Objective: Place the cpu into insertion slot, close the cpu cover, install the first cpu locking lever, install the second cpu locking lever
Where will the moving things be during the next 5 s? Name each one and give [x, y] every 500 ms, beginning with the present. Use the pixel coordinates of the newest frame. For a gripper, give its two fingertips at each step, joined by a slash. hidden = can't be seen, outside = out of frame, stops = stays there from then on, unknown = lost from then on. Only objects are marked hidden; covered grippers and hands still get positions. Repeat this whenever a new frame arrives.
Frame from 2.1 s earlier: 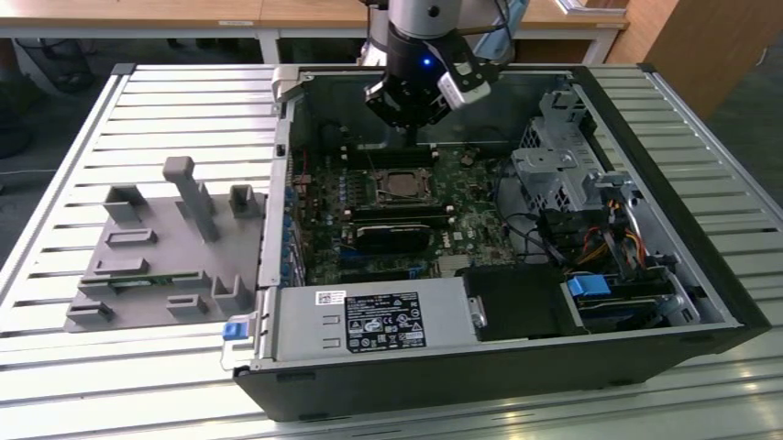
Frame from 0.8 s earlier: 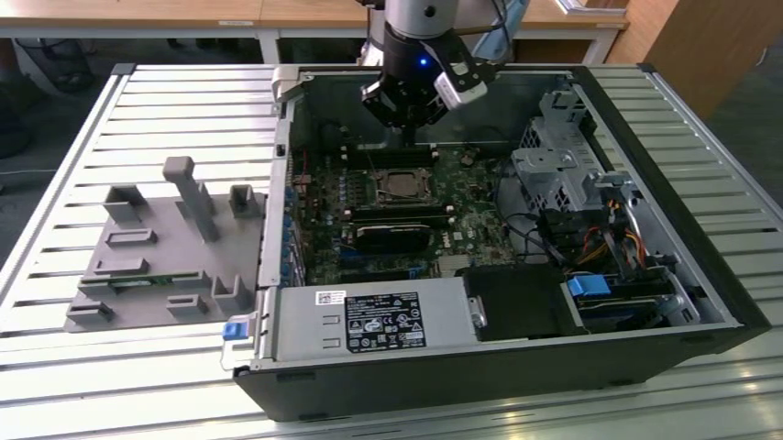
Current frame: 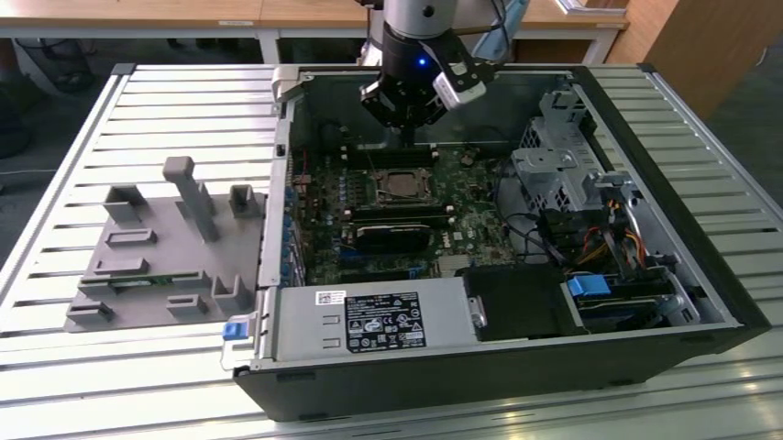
gripper: [408, 146]/[403, 147] [408, 146]/[403, 147] [409, 146]/[402, 147] [411, 146]/[400, 147] [415, 145]/[396, 147] [412, 146]/[399, 147] [410, 146]/[401, 147] [406, 146]/[405, 146] [403, 146]/[402, 146] [394, 147]/[394, 147] [390, 147]/[390, 147]

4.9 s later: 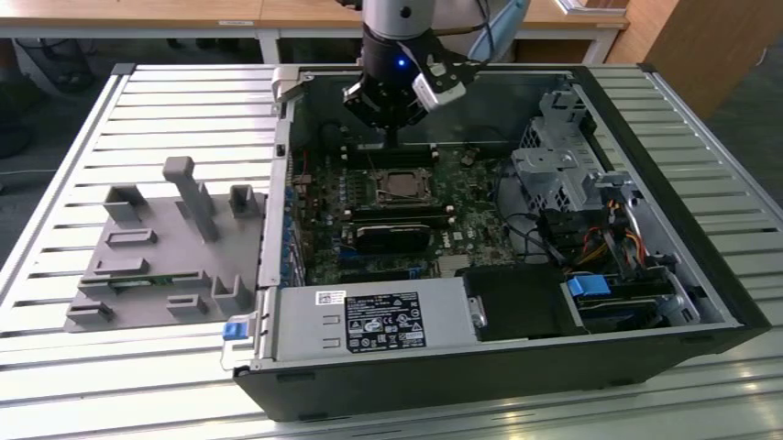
gripper: [390, 147]/[390, 147] [386, 148]/[386, 148] [381, 149]/[380, 149] [377, 149]/[376, 150] [373, 150]/[373, 150] [367, 151]/[367, 151] [364, 151]/[364, 151] [362, 152]/[361, 152] [359, 152]/[358, 152] stops

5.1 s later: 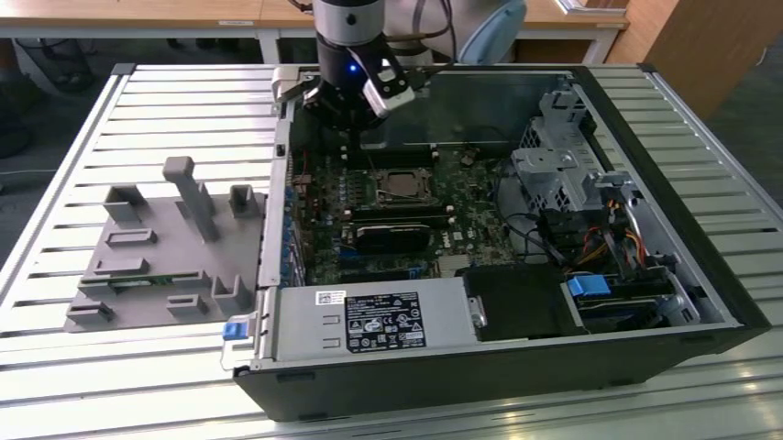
metal cpu locking lever: [369, 158] [375, 158] [380, 158] [385, 158] [393, 159] stops
gripper: [355, 149]/[355, 149] [356, 148]/[355, 148] [361, 148]/[361, 148] [374, 148]/[373, 148] [387, 148]/[387, 148] [387, 144]/[386, 144] [388, 146]/[387, 146] [390, 148]/[389, 148] [393, 150]/[392, 150] stops

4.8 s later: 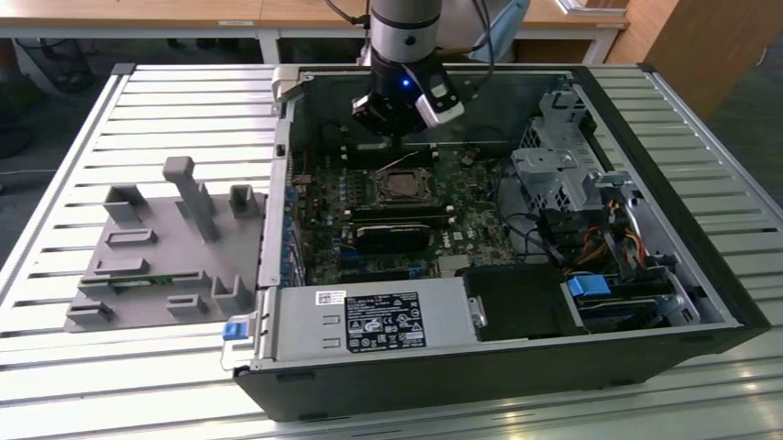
gripper: [396, 152]/[396, 152] [399, 153]/[398, 153] [400, 154]/[399, 154] [401, 155]/[401, 155] [403, 155]/[403, 155] [405, 156]/[405, 156] [407, 157]/[407, 157] [408, 159]/[408, 159] [409, 161]/[409, 161] stops

